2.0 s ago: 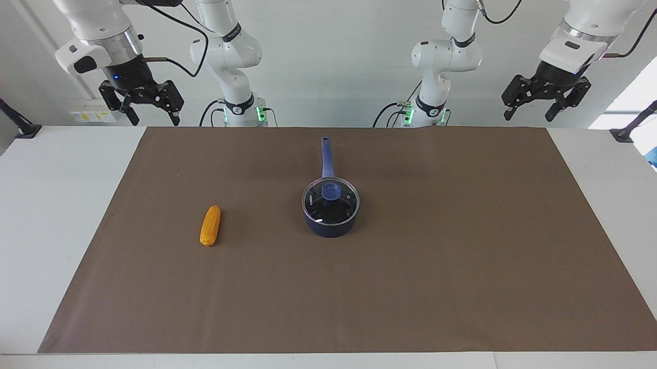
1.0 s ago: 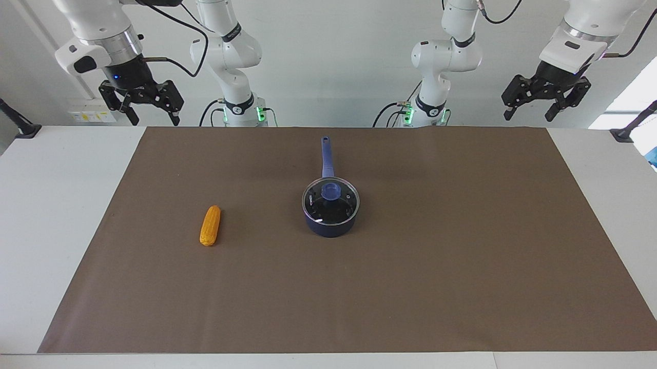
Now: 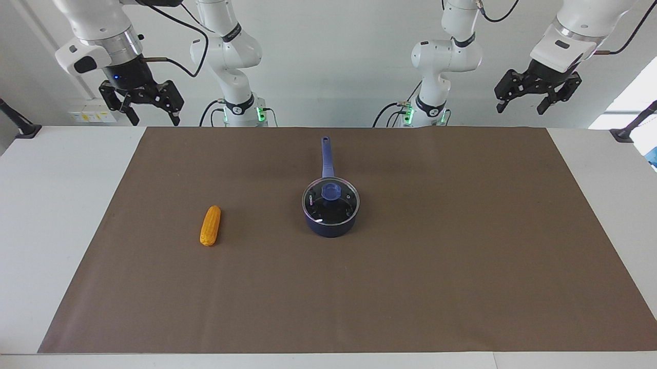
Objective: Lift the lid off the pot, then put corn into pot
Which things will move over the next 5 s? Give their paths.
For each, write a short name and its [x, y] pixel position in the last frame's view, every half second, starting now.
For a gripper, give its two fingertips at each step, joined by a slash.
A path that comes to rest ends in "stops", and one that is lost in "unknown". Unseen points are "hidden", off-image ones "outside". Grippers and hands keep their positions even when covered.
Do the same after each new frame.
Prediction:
robot's left gripper: [502, 110]/[540, 110] [499, 109]/[537, 111] [496, 110]/[535, 112] [493, 112]/[531, 114] [478, 115]/[517, 119] [438, 127]/[476, 135] [381, 147]/[416, 153] [335, 175]/[367, 179] [317, 189]/[347, 193] [317, 193]/[347, 196] [318, 192]/[341, 195]

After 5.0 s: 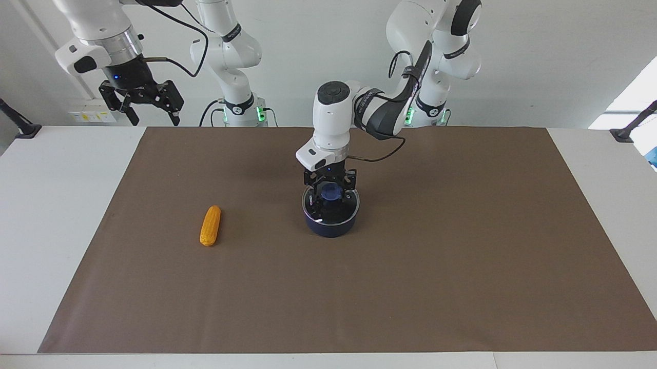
glass lid with blue knob: [331, 200] [332, 200] [333, 201] [340, 199] [362, 203] [431, 232] [500, 242] [510, 245] [490, 245] [486, 245] [485, 245]
robot's left gripper: [318, 193]/[341, 195] [325, 194]/[343, 196] [326, 194]/[344, 196] [337, 188]/[355, 189] [379, 207]/[398, 206] [427, 227]/[448, 229] [496, 233]/[517, 237] [505, 237]/[525, 241] [486, 238]/[505, 243] [480, 237]/[500, 241] [486, 231]/[519, 237]
robot's right gripper: [137, 123]/[175, 124] [137, 123]/[175, 124] [137, 123]/[175, 124] [137, 123]/[175, 124] [141, 122]/[180, 122] [144, 124]/[182, 124] [159, 170]/[193, 171] [175, 213]/[206, 213] [191, 231]/[220, 230] [207, 235]/[222, 234] [205, 237]/[218, 237]

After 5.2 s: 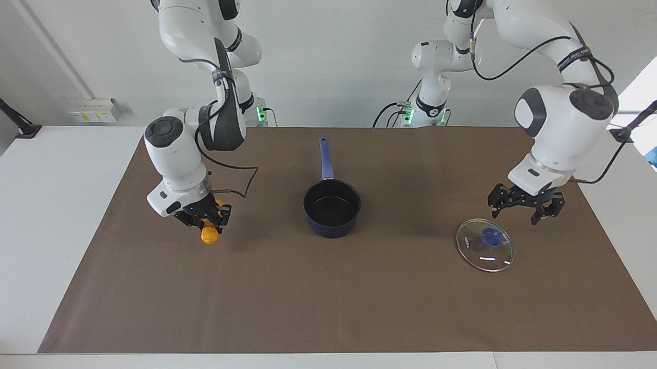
yellow corn cob: [211, 222] [222, 215] [286, 197] [326, 197] [331, 203] [331, 206] stops
robot's left gripper: [495, 218]/[531, 223] [517, 159]/[558, 164] [510, 120]/[551, 125] [513, 112]/[553, 116] stops
robot's right gripper: [204, 233]/[218, 233] [240, 210]/[254, 211] [304, 200]/[318, 201] [320, 207]/[333, 207] [325, 212]/[338, 211] [323, 212]/[336, 212] [316, 210]/[345, 209] [277, 196]/[310, 197] [211, 186]/[246, 186] [151, 157]/[188, 157] [142, 131]/[180, 131]

